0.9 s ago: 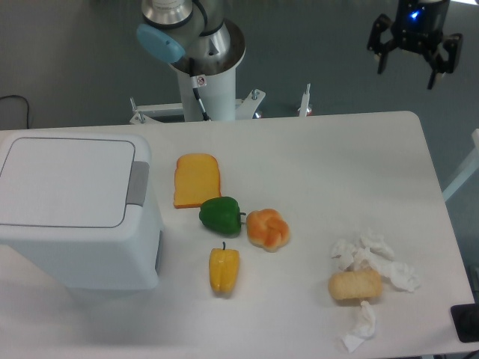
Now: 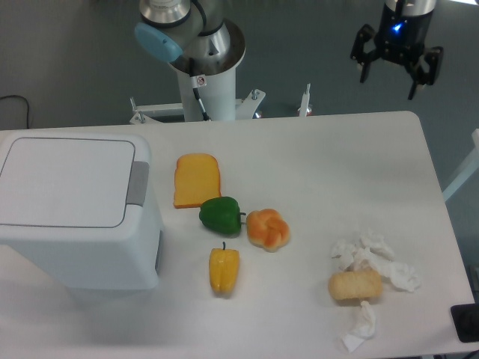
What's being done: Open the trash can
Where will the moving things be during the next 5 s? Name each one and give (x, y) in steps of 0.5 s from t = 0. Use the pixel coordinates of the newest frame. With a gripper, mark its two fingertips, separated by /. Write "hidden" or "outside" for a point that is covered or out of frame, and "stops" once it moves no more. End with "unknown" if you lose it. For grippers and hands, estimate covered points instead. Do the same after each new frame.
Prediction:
white trash can lid: (66, 182) (66, 182) (66, 182) (66, 182) (66, 182) (66, 182) (66, 182) (66, 182) (66, 182) (66, 182) (45, 171)
gripper: (408, 98)/(364, 82) (403, 98)/(356, 86) (372, 109)/(322, 102) (331, 127)/(280, 126) (292, 145)/(240, 145) (251, 166)/(199, 158) (221, 188)/(168, 178) (212, 190)/(159, 179) (204, 194)/(152, 183) (197, 198)/(145, 187) (195, 199)/(144, 188)

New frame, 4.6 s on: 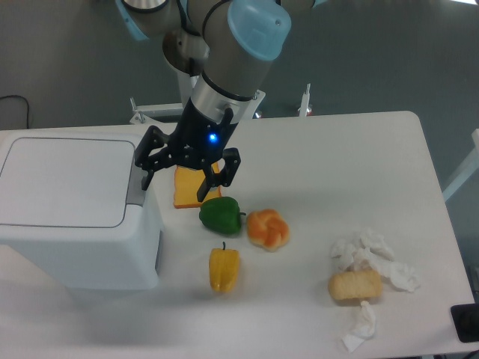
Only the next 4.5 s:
white trash can lid: (66, 182) (43, 169) (19, 156) (9, 156) (9, 162) stops
gripper: (197, 198)/(145, 187) (195, 199)/(144, 188) (195, 200)/(144, 189) (212, 199)/(159, 186) (272, 193)/(219, 186) (303, 189)/(252, 185) (304, 179)/(256, 174) (302, 184)/(255, 178) (299, 184)/(253, 178) (308, 189)/(263, 179)

